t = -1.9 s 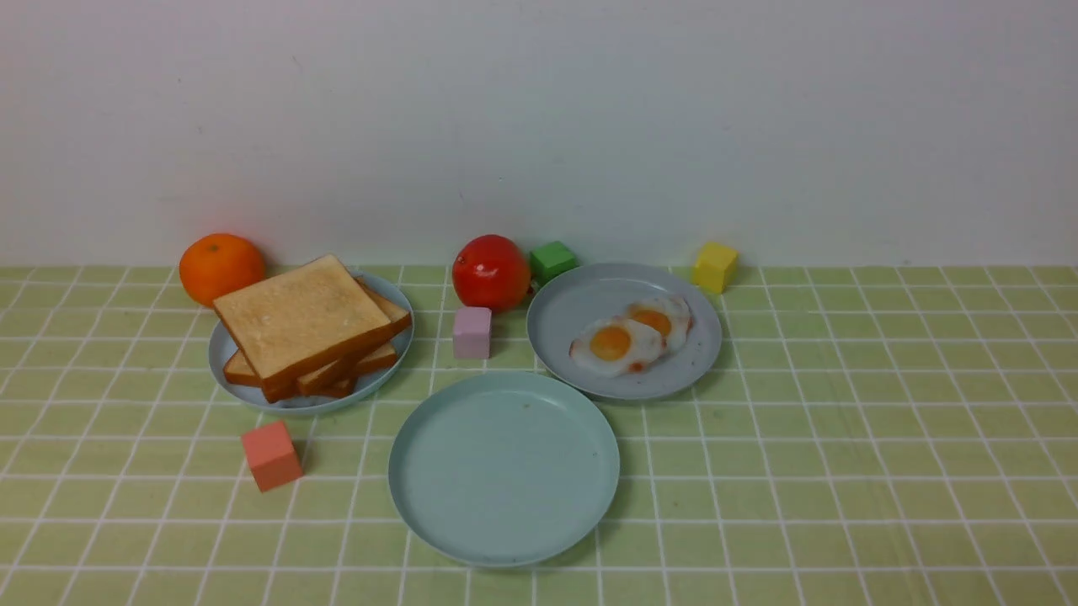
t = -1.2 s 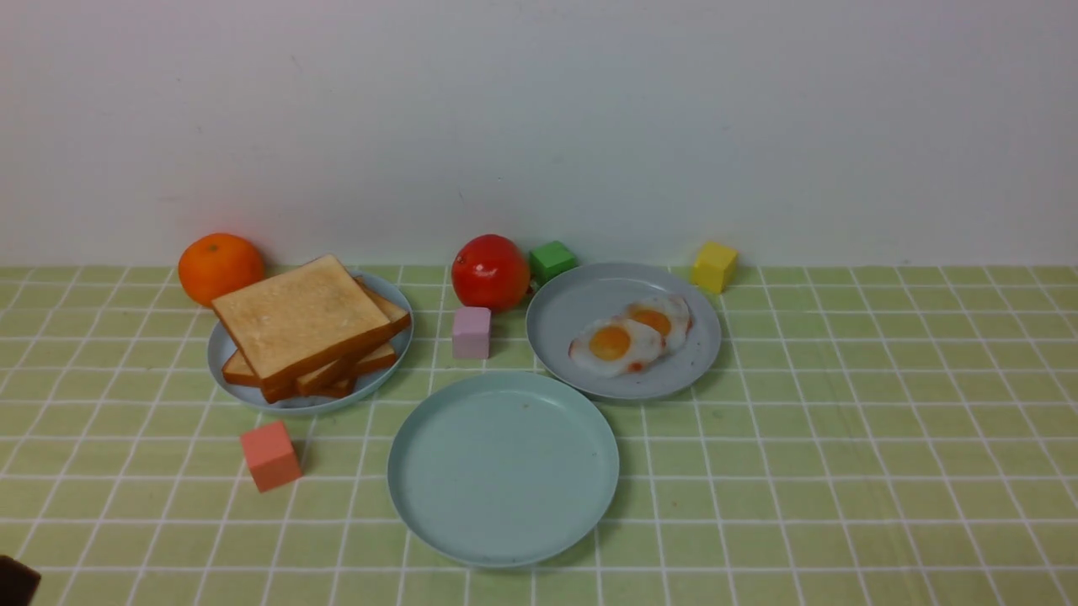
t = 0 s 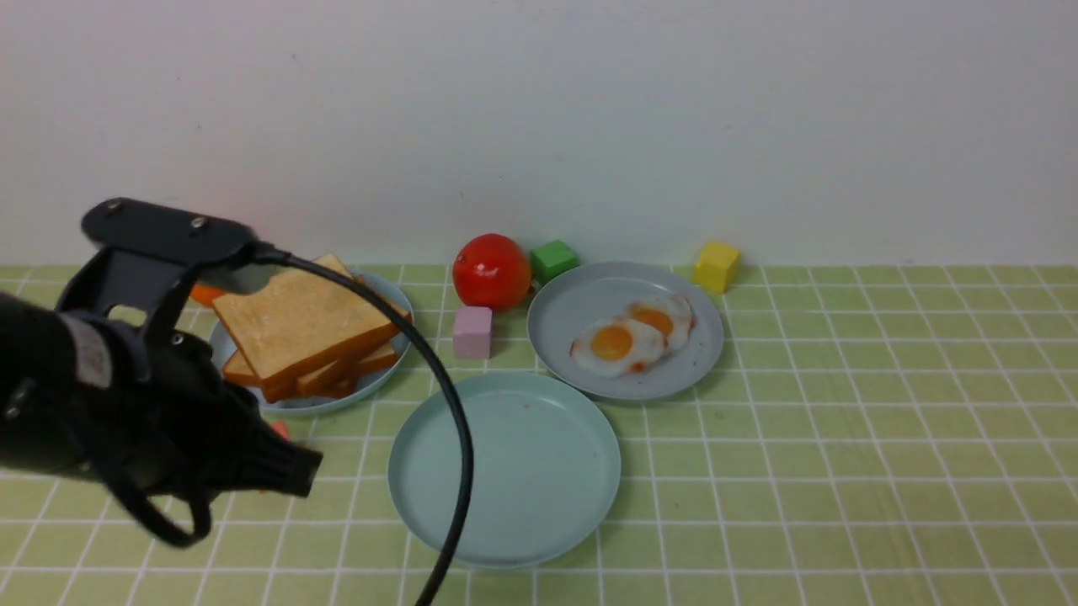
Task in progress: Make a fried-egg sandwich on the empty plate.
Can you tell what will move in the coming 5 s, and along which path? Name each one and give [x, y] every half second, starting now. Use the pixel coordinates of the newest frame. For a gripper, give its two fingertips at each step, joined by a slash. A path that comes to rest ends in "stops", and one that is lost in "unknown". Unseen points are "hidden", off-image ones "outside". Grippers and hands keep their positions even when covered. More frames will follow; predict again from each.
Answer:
toast slice: [305, 322] [305, 322] [305, 322] [304, 321] [299, 318] [296, 316] [296, 320] [296, 322] [286, 316] [331, 311] [449, 396]
robot's left gripper: [260, 460]/[260, 460] [276, 352]/[276, 352] [289, 345]/[315, 367] [299, 347]/[322, 370] [307, 353]/[313, 359] [295, 326]/[318, 350] [300, 328]/[327, 356] [302, 335]/[329, 364] [309, 349]/[317, 358] [305, 298]/[312, 305] [532, 472]/[536, 481]

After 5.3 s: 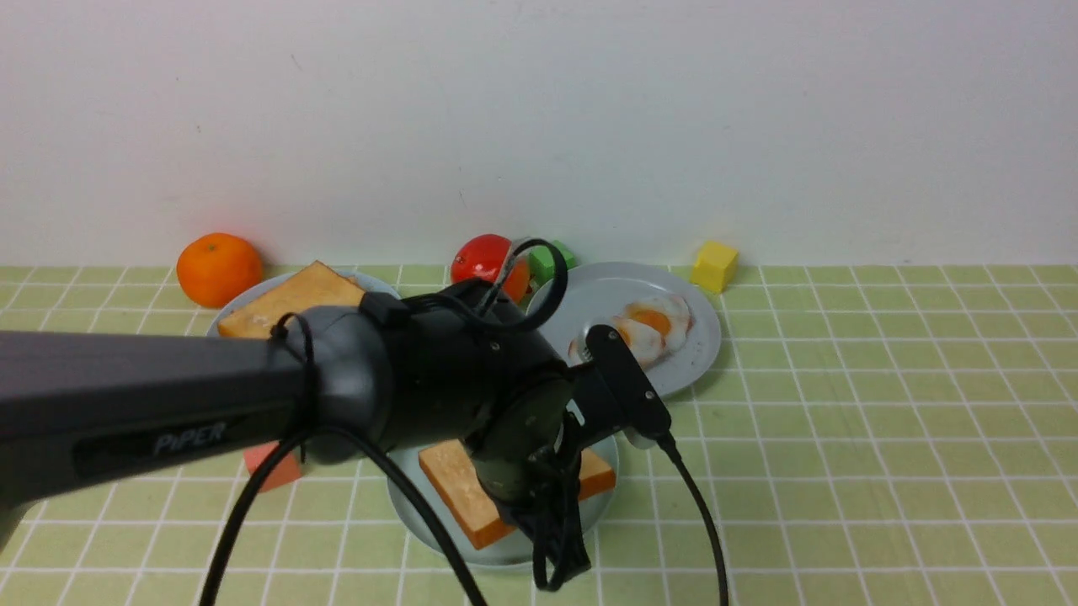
fried egg: [615, 347] [615, 347] [615, 347] [615, 347] [615, 347] [615, 347] [612, 346] [608, 346] [608, 339] [586, 342] [518, 425]
robot's left gripper: [535, 497]/[539, 506] [507, 450]/[536, 506] [415, 276]/[415, 276] [188, 433]/[188, 433] [198, 430]/[198, 430] [198, 420]/[198, 420] [198, 417]/[198, 417] [198, 417]/[198, 417] [198, 418]/[198, 418] [190, 428]/[190, 428] [165, 449]/[165, 449]
robot's right gripper: outside outside [868, 430]/[885, 426] [695, 347]/[732, 359] [639, 335]/[669, 353] [635, 340]/[664, 360] [630, 338]/[658, 357] [641, 344]/[650, 351] [639, 345]/[647, 350] [670, 280]/[678, 284] [539, 410]/[549, 412]

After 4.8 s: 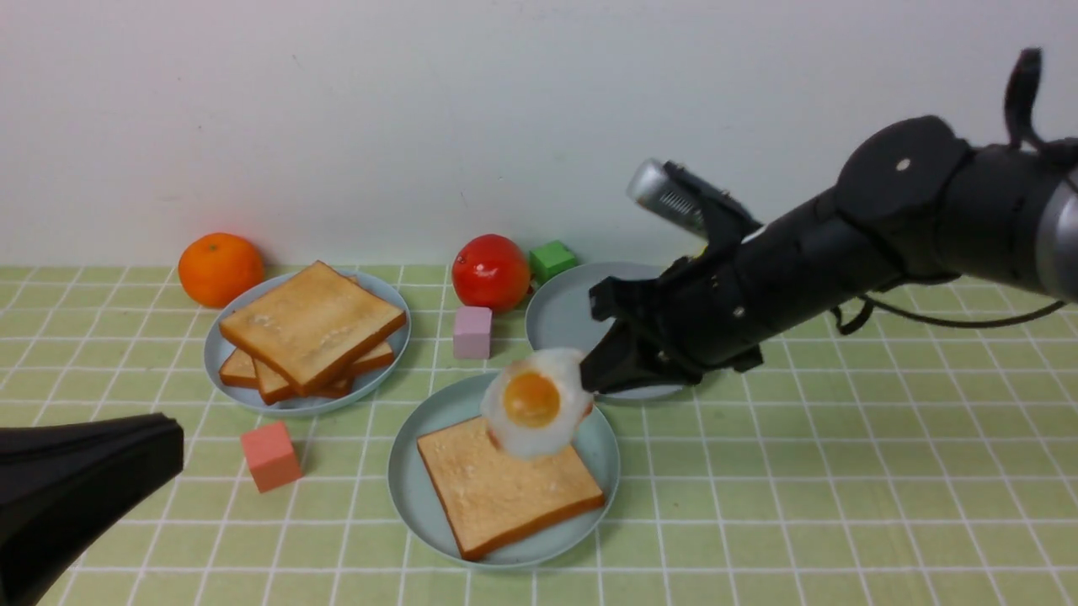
toast slice: [313, 325] [313, 325] [313, 325] [313, 325] [313, 325] [313, 325] [313, 325] [307, 323] [305, 322] [305, 327] [288, 286]
fried egg: [537, 402] [490, 458] [500, 465] stops
robot's left gripper: [168, 445]/[168, 445] [162, 456]/[163, 457] [187, 506]/[189, 508] [316, 470]/[316, 470] [319, 351]/[329, 356] [331, 329]/[369, 363] [344, 344]/[358, 358] [336, 324]/[346, 334] [338, 331]/[349, 341] [337, 340]/[351, 353] [328, 295]/[333, 300]
robot's right gripper: [590, 368]/[599, 370] [530, 437]/[540, 441] [618, 406]/[650, 410] [897, 427]/[899, 427] outside outside outside outside outside outside outside

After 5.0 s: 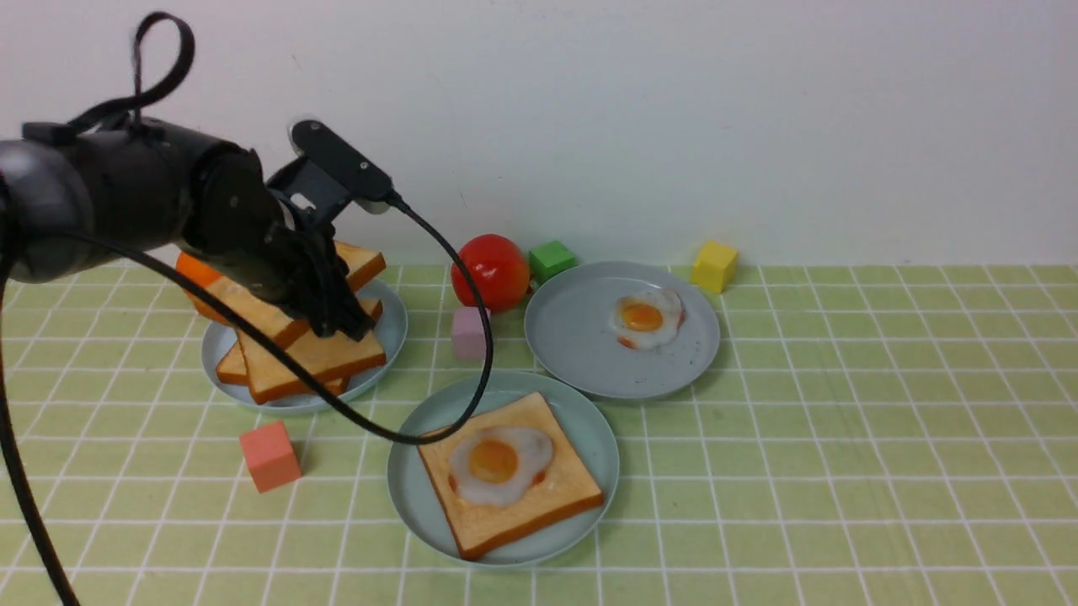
toast slice: [288, 286] [485, 416] [497, 450] [509, 485] stops
robot's left gripper: [328, 295]/[333, 300] [507, 432]/[512, 440] [536, 508]/[540, 516] [539, 513]/[547, 535] [528, 478]/[548, 527] [382, 266]/[382, 266] [151, 563]/[151, 563] [166, 586]/[166, 586] stops

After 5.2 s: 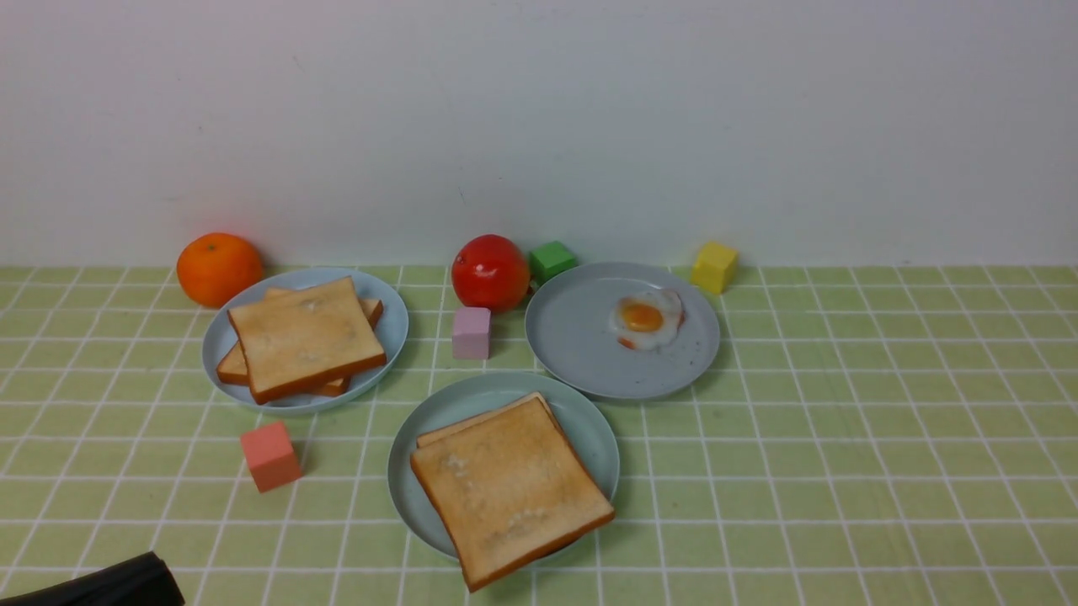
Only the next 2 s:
robot's left gripper: [166, 587]/[168, 589] [165, 585]/[168, 590] [127, 559]/[127, 559] outside outside

